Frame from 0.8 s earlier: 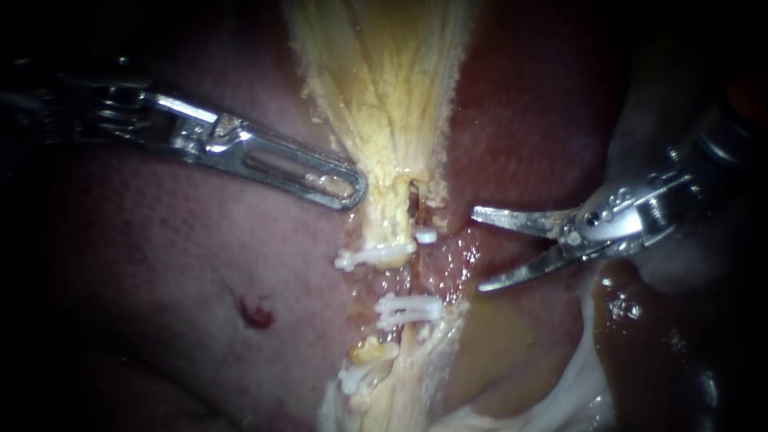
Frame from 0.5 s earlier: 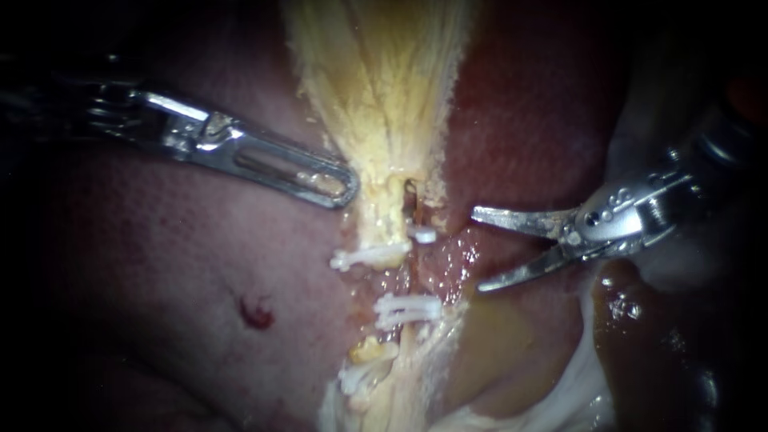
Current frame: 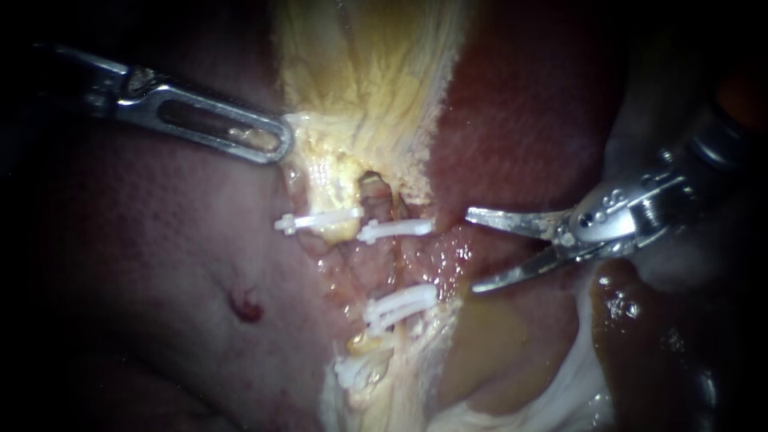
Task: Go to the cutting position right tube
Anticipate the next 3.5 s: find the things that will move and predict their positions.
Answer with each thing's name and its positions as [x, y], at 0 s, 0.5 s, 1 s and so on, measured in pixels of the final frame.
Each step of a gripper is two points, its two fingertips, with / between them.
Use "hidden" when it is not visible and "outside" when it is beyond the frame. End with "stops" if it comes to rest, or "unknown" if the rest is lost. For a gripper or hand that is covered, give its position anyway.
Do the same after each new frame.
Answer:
right gripper: [467, 214]/[473, 289] [436, 237]/[433, 304] [411, 240]/[403, 298] [386, 240]/[378, 295] [360, 249]/[360, 305] [335, 261]/[347, 316] [319, 264]/[332, 320] [310, 269]/[324, 325]

